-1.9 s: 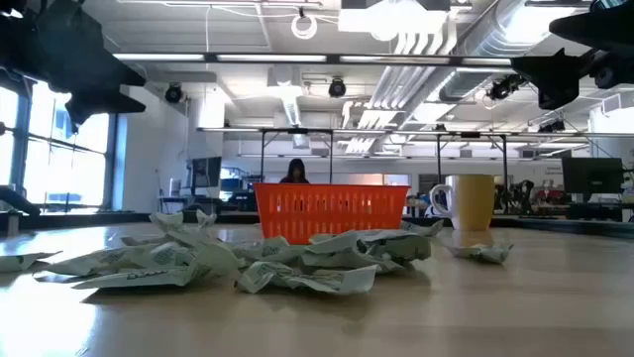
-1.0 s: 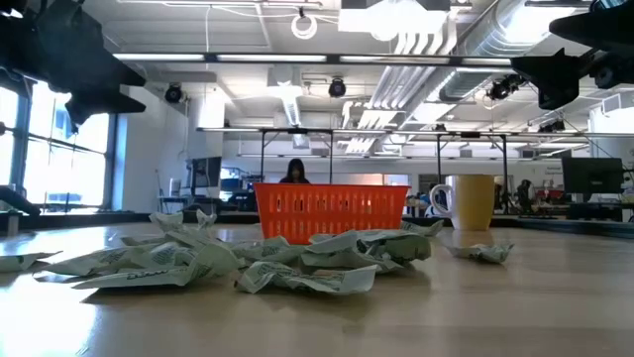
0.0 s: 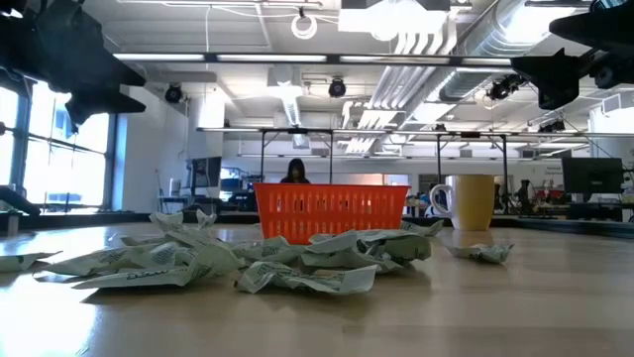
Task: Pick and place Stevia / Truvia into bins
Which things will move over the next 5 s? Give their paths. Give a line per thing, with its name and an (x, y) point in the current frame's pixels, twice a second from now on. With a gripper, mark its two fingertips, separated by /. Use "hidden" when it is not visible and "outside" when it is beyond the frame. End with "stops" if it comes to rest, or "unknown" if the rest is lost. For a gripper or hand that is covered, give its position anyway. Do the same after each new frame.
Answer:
robot's left gripper: (147, 107)/(146, 81) (149, 93)/(152, 48) (150, 97)/(159, 55) (148, 108)/(160, 68) (134, 131)/(150, 93) (118, 148)/(137, 111) (117, 148)/(135, 110) (117, 148)/(136, 111) (117, 148)/(135, 111) (117, 148)/(135, 111) (113, 152)/(132, 116)
robot's right gripper: (552, 27)/(511, 61) (552, 27)/(511, 61) outside/(514, 18) (487, 18)/(477, 68) (408, 87)/(429, 121) (387, 82)/(416, 99) (394, 111)/(418, 122) (405, 106)/(427, 116) (408, 167)/(412, 169) (381, 211)/(384, 211) (382, 235)/(381, 233)

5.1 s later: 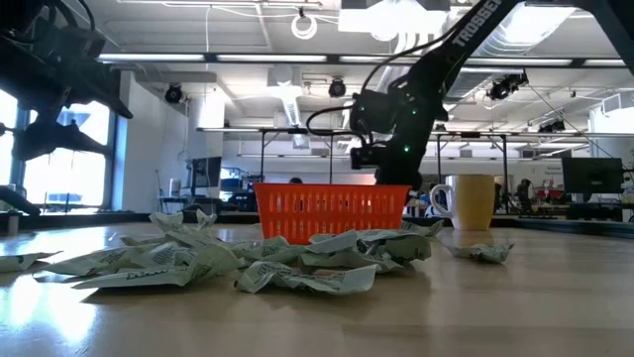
crumpled sweetener packet: hidden hidden (325, 136) (334, 110) (359, 149) hidden hidden hidden hidden hidden hidden
crumpled sweetener packet: (422, 229) (422, 229) (422, 229) (422, 229) (422, 229) (422, 229) (426, 229) (436, 230) (436, 230) (425, 228) (409, 197)
crumpled sweetener packet: (423, 230) (423, 230) (423, 230) (423, 230) (423, 230) (424, 230) (428, 230) (438, 231) stops
robot's right gripper: (382, 236)/(382, 234) (375, 229)/(375, 229) (330, 139)/(330, 139) (336, 108)/(336, 108) (360, 163)/(361, 166) (413, 195)/(414, 195) (414, 228)/(415, 226) (416, 220)/(416, 220) (436, 208)/(437, 208) (431, 237)/(436, 234) (440, 234)/(440, 234)

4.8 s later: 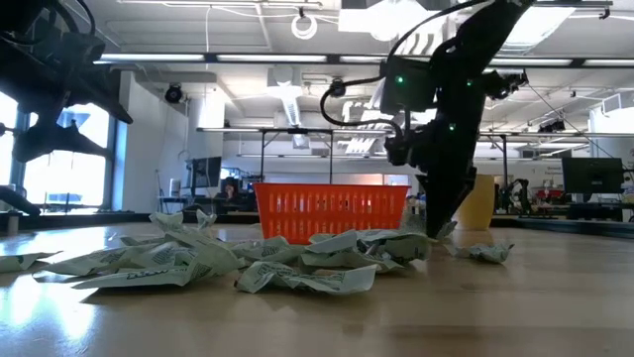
crumpled sweetener packet: (420, 225) (392, 155) hidden hidden hidden hidden hidden hidden hidden hidden hidden
robot's left gripper: (113, 154)/(133, 120) (113, 154)/(133, 120) (116, 155)/(136, 123) (145, 163)/(160, 135) (232, 169)/(247, 155) (249, 218)/(268, 215) (278, 222)/(287, 220) (267, 222)/(267, 222) (283, 207)/(304, 197) (274, 235)/(288, 231) (275, 198)/(275, 198)
robot's right gripper: (431, 235)/(433, 235) (402, 170)/(402, 170) (366, 151)/(366, 158) (391, 142)/(396, 153) (465, 148)/(472, 153) (459, 145)/(468, 149) (451, 147)/(462, 150) stops

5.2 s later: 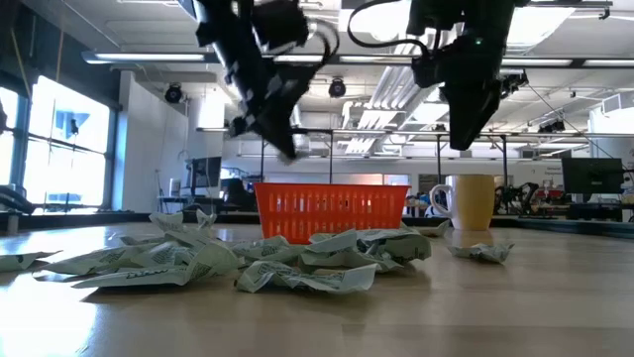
crumpled sweetener packet: (431, 230) (431, 230) (431, 230) (430, 225) (409, 194) (355, 169) hidden hidden hidden hidden hidden
robot's left gripper: (296, 157)/(296, 156) (316, 160)/(330, 146) (260, 150)/(275, 135) (224, 143)/(233, 138) (190, 138)/(193, 137) (180, 175)/(195, 163) (200, 199)/(217, 189) (203, 211)/(214, 205) (204, 210)/(225, 199) (204, 220)/(222, 213) (214, 226)/(224, 222)
robot's right gripper: (456, 148)/(462, 151) (489, 200)/(476, 197) (450, 225)/(435, 216) (448, 240)/(442, 239) (424, 187)/(424, 187) (372, 160)/(374, 169) (372, 155)/(379, 166) (376, 157)/(383, 168) (380, 159)/(387, 169) stops

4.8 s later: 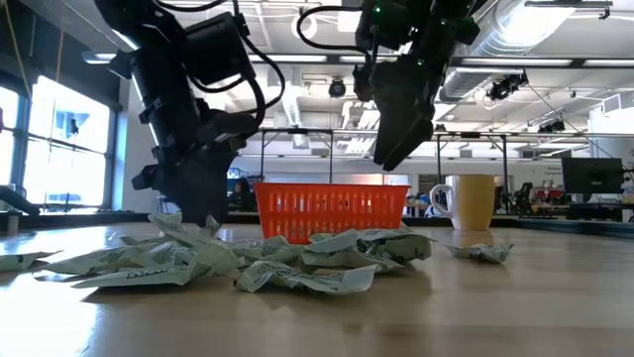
crumpled sweetener packet: (208, 227) (210, 228) (254, 165) hidden hidden hidden hidden hidden hidden hidden hidden
crumpled sweetener packet: (174, 229) (154, 229) (146, 229) stops
robot's left gripper: (212, 227)/(228, 220) (218, 225)/(218, 224) (263, 150)/(264, 150) (312, 143)/(318, 135) (275, 150)/(285, 136) (242, 150)/(250, 143) (234, 153)/(242, 146) (218, 159)/(224, 153) (189, 176)/(198, 172) (199, 210)/(221, 205) (214, 232)/(218, 231)
robot's right gripper: (378, 162)/(385, 170) (377, 163)/(385, 170) (393, 142)/(395, 153) (422, 180)/(423, 183) (435, 198)/(430, 202) (534, 205)/(460, 198) (518, 273)/(469, 265) (406, 168)/(404, 168) (348, 161)/(348, 170) (360, 164)/(361, 172) (361, 132)/(363, 137)

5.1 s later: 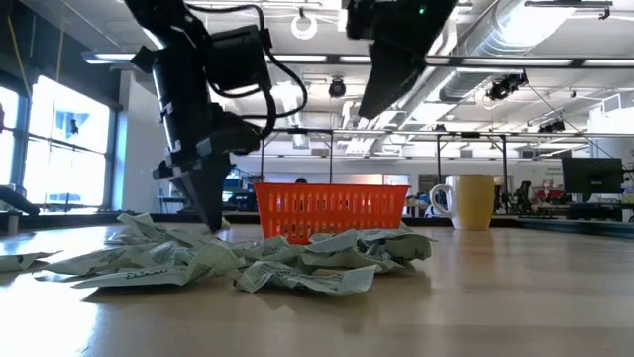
crumpled sweetener packet: (215, 228) (305, 157) hidden hidden hidden hidden hidden hidden hidden hidden hidden
crumpled sweetener packet: (146, 229) (146, 229) (146, 229) (146, 229) (146, 229) (142, 234) (141, 235) (144, 237) (202, 200) (275, 151) hidden
robot's left gripper: (220, 225)/(221, 225) (318, 138)/(320, 135) (213, 146)/(223, 133) (154, 192)/(144, 182) (146, 215)/(135, 208) (131, 216)/(131, 215) (157, 205)/(122, 205) (182, 228)/(161, 231) (185, 234)/(180, 236) (274, 157)/(274, 157) (295, 158)/(291, 152)
robot's right gripper: (363, 115)/(367, 119) (398, 100)/(401, 102) (417, 135)/(410, 138) (412, 158)/(395, 159) (404, 155)/(389, 156) (396, 156)/(386, 153) (404, 164)/(398, 159) (420, 191)/(411, 182) (416, 188)/(407, 179) (424, 150)/(419, 142) (429, 148)/(423, 142)

